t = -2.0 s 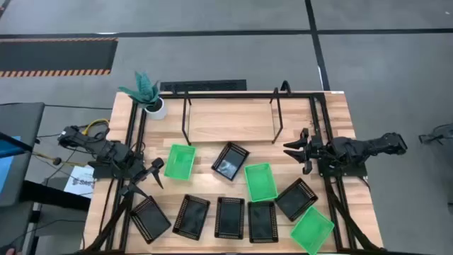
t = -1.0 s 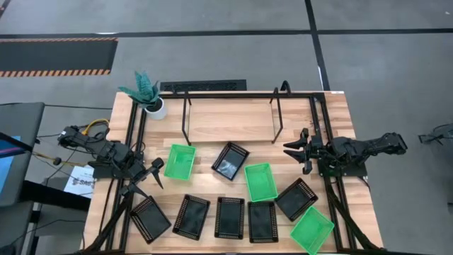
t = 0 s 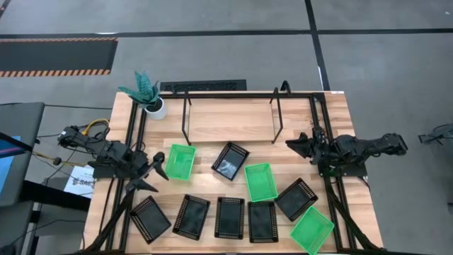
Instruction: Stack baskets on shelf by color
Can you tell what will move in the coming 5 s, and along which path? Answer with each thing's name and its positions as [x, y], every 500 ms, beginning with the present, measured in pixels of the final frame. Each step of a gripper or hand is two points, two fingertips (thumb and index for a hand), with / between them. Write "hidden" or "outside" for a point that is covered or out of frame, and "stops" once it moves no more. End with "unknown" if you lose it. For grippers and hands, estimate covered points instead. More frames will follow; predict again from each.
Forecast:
green plastic basket: [260, 181] [260, 181] [260, 181] [260, 181] [260, 181] [260, 181] [260, 181] [260, 181] [260, 185] [238, 136] [216, 128]
robot's left gripper: [168, 180]/[159, 190] [174, 164]/[168, 176] [152, 129]/[146, 140] [157, 116]/[156, 120] [146, 131]/[155, 134] [147, 141]/[157, 143] [157, 149]/[165, 151] stops
robot's right gripper: [287, 144]/[285, 141] [289, 139]/[287, 137] [301, 127]/[298, 124] [287, 127]/[288, 124] [271, 164]/[277, 162] [269, 168]/[280, 165] [267, 166]/[277, 162] [265, 178]/[275, 174] [269, 179]/[270, 179] [246, 131]/[246, 131] [213, 110]/[214, 110]

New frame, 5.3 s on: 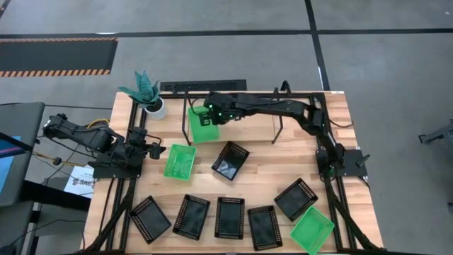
robot's right gripper: [211, 121]/[212, 121] [213, 116]/[217, 115] [213, 114]/[221, 112] [220, 129]/[225, 126] [216, 130]/[221, 127] [195, 164]/[196, 157] [189, 177]/[186, 166] [190, 169]/[184, 161] [192, 172]/[186, 165] [195, 170]/[190, 165] [194, 170]/[194, 170]

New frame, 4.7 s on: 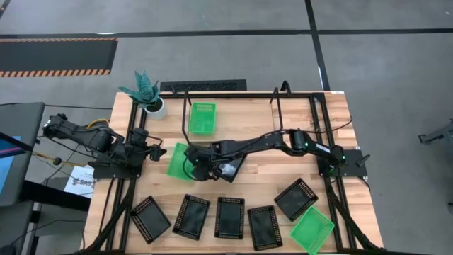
green plastic basket: [184, 162] [185, 167] [197, 145] [204, 117] [208, 103] [205, 107] [202, 112] [201, 116] [201, 119] stops
human hand: outside outside outside outside [239, 254]/[240, 248] [230, 253]/[233, 246] [224, 253]/[227, 246] [222, 253]/[228, 246] outside outside outside
robot's left gripper: [158, 149]/[166, 151] [158, 149]/[166, 151] [158, 149]/[166, 151] [158, 147]/[166, 149] [159, 141]/[167, 143] stops
robot's right gripper: [196, 169]/[192, 166] [193, 175]/[193, 175] [210, 152]/[210, 152] [219, 117]/[218, 117] [219, 111]/[218, 110] [216, 113]/[214, 112] [213, 122]/[211, 121] [213, 120]/[211, 118] [213, 119]/[209, 116] [223, 120]/[221, 115] [221, 119]/[219, 115]

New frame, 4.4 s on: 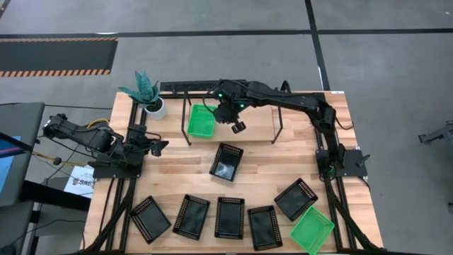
black plastic basket: [296, 199] [296, 199] [296, 199] [296, 199] [296, 199] [296, 199] [296, 199] [296, 198] [278, 174] [254, 144] [235, 120]
robot's left gripper: [161, 140]/[168, 141] [161, 140]/[168, 141] [161, 140]/[168, 141] [161, 140]/[168, 142] [161, 146]/[169, 147] [161, 152]/[168, 157] [161, 154]/[168, 158] [161, 152]/[168, 157] stops
robot's right gripper: [221, 120]/[219, 115] [222, 120]/[220, 116] [216, 114]/[215, 110] [239, 117]/[240, 113] [263, 153]/[266, 149] [279, 195]/[289, 189] [284, 214]/[293, 208] [283, 216]/[292, 209] [284, 206]/[285, 205] [253, 168]/[254, 167] [239, 133]/[239, 133]

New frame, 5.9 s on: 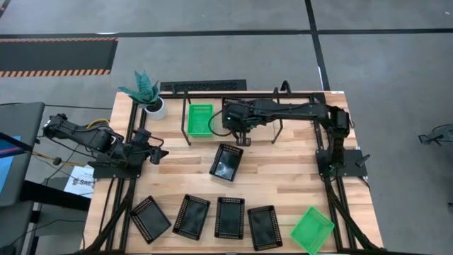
green plastic basket: [312, 230] [312, 230] [312, 230] [312, 230] [312, 230] [312, 230] [312, 228] [311, 222] [310, 217] [279, 176] [248, 133]
robot's right gripper: [238, 127]/[238, 126] [236, 129]/[237, 126] [234, 132]/[235, 124] [246, 153]/[251, 146] [276, 201]/[286, 199] [299, 217]/[310, 215] [297, 220]/[307, 219] [296, 221]/[306, 220] [294, 214]/[297, 213] [278, 196]/[278, 196] [243, 139]/[243, 139]

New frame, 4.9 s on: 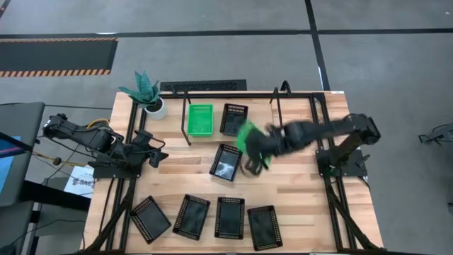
green plastic basket: [254, 143] [222, 94] [211, 101] [206, 108] [202, 111] [202, 110] [201, 114] [200, 118] stops
human hand: outside outside [244, 254]/[246, 249] [230, 253]/[235, 245] [222, 252]/[228, 241] [222, 250]/[228, 238] [221, 249]/[227, 238] [218, 249]/[224, 239] outside outside outside
robot's right gripper: [250, 152]/[251, 152] [231, 108]/[231, 107] [222, 108]/[221, 108] [214, 116]/[213, 116] [213, 116]/[212, 115] [214, 115]/[212, 114] [214, 115]/[210, 113] [211, 115]/[207, 114] [211, 106]/[209, 103] [249, 107]/[252, 103] [251, 117]/[254, 114]

